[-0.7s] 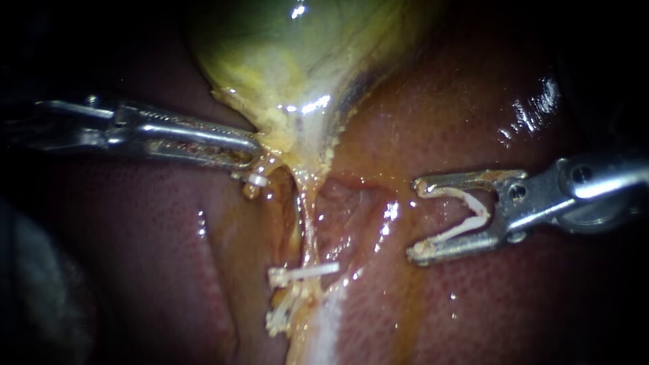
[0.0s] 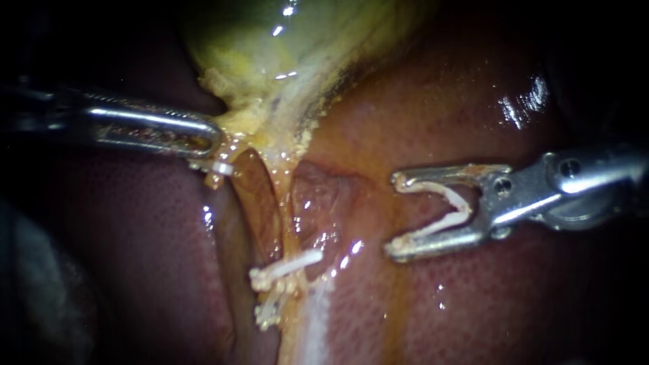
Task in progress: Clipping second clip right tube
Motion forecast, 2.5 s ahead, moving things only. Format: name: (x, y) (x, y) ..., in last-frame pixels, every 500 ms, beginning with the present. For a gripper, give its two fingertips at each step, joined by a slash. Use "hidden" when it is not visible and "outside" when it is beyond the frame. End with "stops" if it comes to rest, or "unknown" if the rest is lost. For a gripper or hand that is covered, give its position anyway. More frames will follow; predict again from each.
white V-shaped surgical clip: (432, 214) (351, 229) (302, 263) (285, 289) stops
white closed surgical clip: (287, 269) (287, 269) (278, 279) (269, 295) (269, 303) (274, 303)
thin tissue tube: (290, 241) (290, 241) (283, 246) (277, 253) (279, 258) (284, 260)
right gripper: (392, 179)/(387, 250) (318, 200)/(304, 263) (268, 238)/(258, 301) (241, 267)/(239, 332) (237, 282)/(234, 330) (236, 291)/(232, 308)

